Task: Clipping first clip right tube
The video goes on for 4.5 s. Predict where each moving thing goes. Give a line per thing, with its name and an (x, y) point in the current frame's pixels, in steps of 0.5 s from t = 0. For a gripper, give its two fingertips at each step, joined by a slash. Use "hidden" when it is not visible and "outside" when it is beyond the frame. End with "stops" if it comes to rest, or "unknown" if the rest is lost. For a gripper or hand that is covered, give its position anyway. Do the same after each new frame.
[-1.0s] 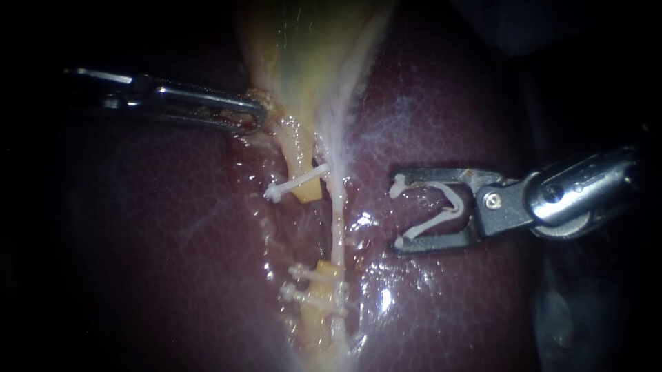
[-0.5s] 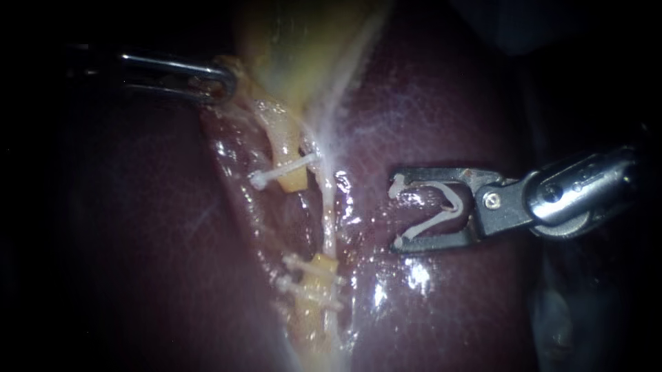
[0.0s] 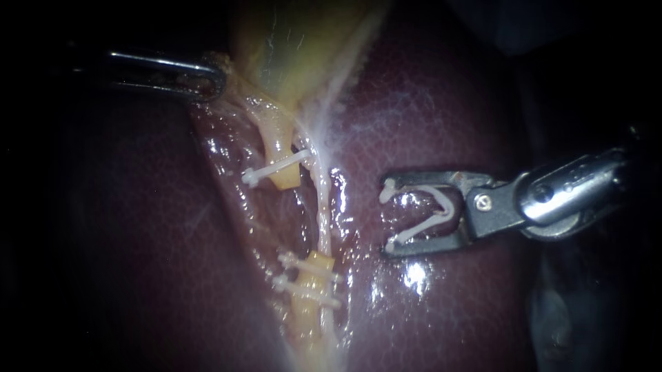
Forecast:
white plastic clip: (420, 213) (383, 249) (365, 261) (345, 268) (333, 274) (327, 285) (328, 294) stops
thin pale tube: (325, 232) (325, 232) (323, 233) (319, 234) (316, 237) (315, 240) (317, 243) (319, 246) (323, 247) (326, 248)
clipped yellow duct stump: (310, 295) (310, 295) (309, 296) (300, 302) (293, 305) (285, 309) (283, 316) (278, 332) (278, 338) (279, 340)
right gripper: (383, 179)/(384, 253) (343, 223)/(350, 288) (328, 238)/(331, 296) (310, 247)/(310, 299) (299, 256)/(300, 310) (291, 267)/(293, 327) (291, 275)/(296, 340) (291, 281)/(298, 344) (288, 293)/(292, 337) (284, 306)/(284, 329)

